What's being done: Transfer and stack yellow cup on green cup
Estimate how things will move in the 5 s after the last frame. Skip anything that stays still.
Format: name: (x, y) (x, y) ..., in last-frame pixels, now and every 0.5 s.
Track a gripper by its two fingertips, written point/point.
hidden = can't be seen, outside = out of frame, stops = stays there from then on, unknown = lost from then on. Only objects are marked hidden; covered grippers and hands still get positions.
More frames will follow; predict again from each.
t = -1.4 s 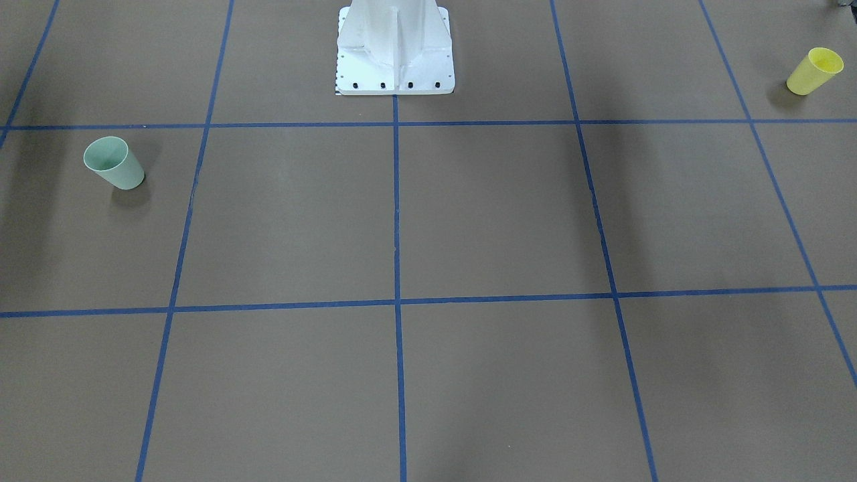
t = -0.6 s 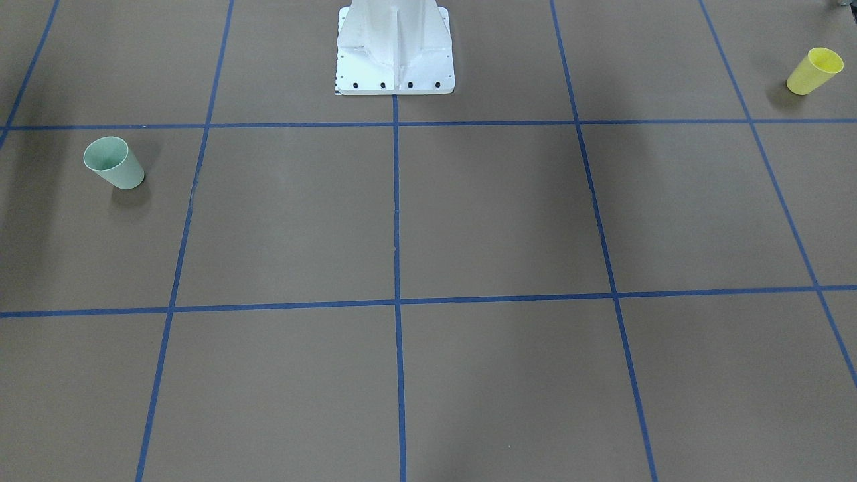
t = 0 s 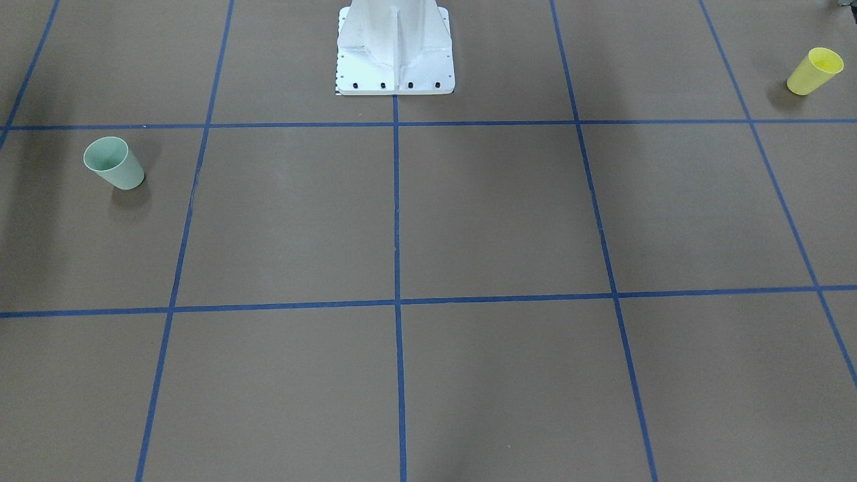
yellow cup: (814, 71) (814, 71) (814, 71) (814, 71) (814, 71) (814, 71) (814, 71) (817, 72) (822, 72) (830, 65) (836, 62)
robot's left gripper: outside outside (841, 24)/(831, 71) (817, 37)/(824, 78) (778, 55)/(791, 91) (786, 56)/(801, 89) (799, 58)/(815, 91) (810, 57)/(827, 90) (818, 56)/(836, 88) (824, 57)/(837, 81) outside

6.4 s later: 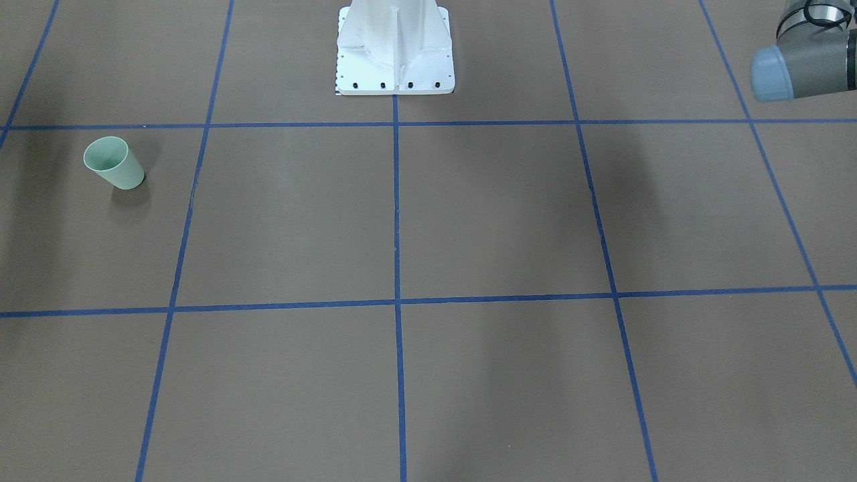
yellow cup: hidden hidden (688, 281) (603, 250) (524, 220) (467, 198) (413, 176) (401, 171) (389, 165) (382, 162) (381, 162)
robot's left gripper: outside outside (765, 292)/(715, 295) (609, 267)/(564, 255) (520, 227)/(486, 202) (461, 216)/(434, 188) (407, 195)/(382, 165) (396, 193)/(372, 164) (390, 188)/(367, 158) (383, 185)/(361, 156) (383, 187)/(361, 157)
robot's right gripper: outside outside outside (82, 230)/(26, 252) (219, 220)/(168, 239) (317, 205)/(267, 221) (378, 179)/(333, 196) (383, 177)/(339, 193) (383, 182)/(343, 195) (388, 178)/(348, 191) (386, 176)/(352, 187)

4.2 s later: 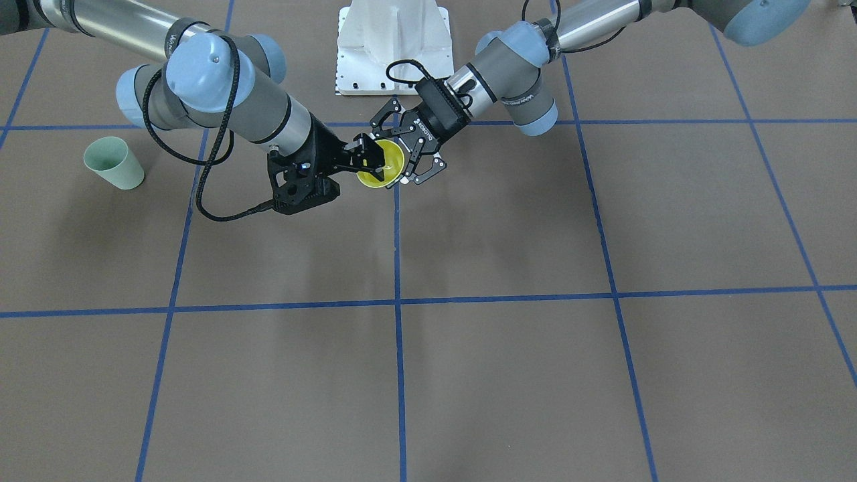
yellow cup: (383, 162) (381, 162) (380, 162) (380, 162) (380, 163) (380, 163) (354, 184) (325, 206) (296, 229) (219, 214) (131, 190)
robot's left gripper: (385, 186)/(363, 156) (383, 186)/(361, 157) (383, 187)/(361, 158) (383, 187)/(361, 158) (383, 187)/(361, 158) (383, 187)/(361, 158) (385, 187)/(360, 153) (389, 188)/(359, 148) (398, 195)/(367, 156) (447, 211)/(407, 178) (522, 232)/(474, 205)
robot's right gripper: (386, 181)/(345, 194) (387, 177)/(350, 190) (383, 174)/(356, 183) (376, 174)/(358, 180) (371, 176)/(359, 180) (367, 176)/(363, 177) (367, 174)/(364, 175) (353, 187)/(350, 187) (292, 234)/(289, 234) (213, 252)/(211, 253) (115, 205)/(112, 205)

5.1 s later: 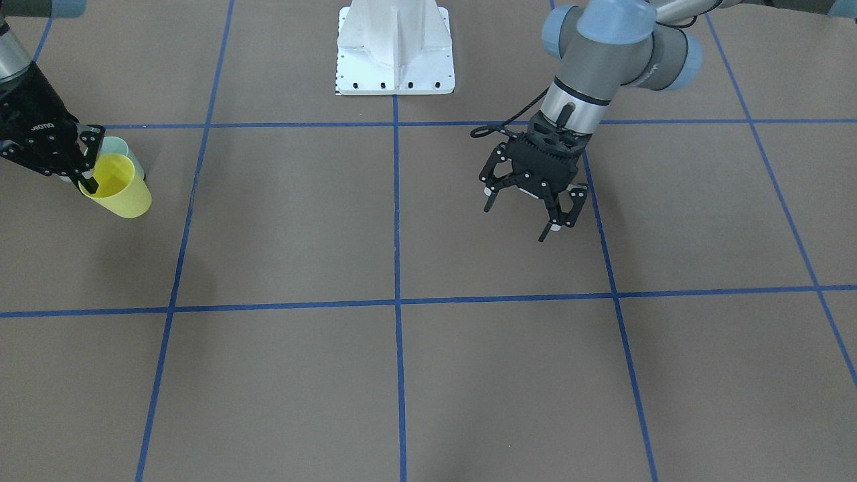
yellow cup: (116, 186) (97, 163) (78, 141) (85, 142) (93, 142) (101, 146) (108, 157) stops
robot's left gripper: (536, 237)/(487, 210) (571, 248)/(521, 222) (575, 250)/(525, 225) (576, 252)/(526, 227) (579, 254)/(528, 229) (581, 256)/(530, 232) (619, 268)/(565, 244) outside/(788, 266) outside outside outside
robot's right gripper: (99, 194)/(96, 195) (48, 153)/(45, 154) (62, 147)/(60, 148) (69, 148)/(66, 149) (74, 147)/(71, 148) (79, 147)/(74, 148) (110, 142)/(60, 153) (107, 172)/(50, 183) (11, 206)/outside outside outside

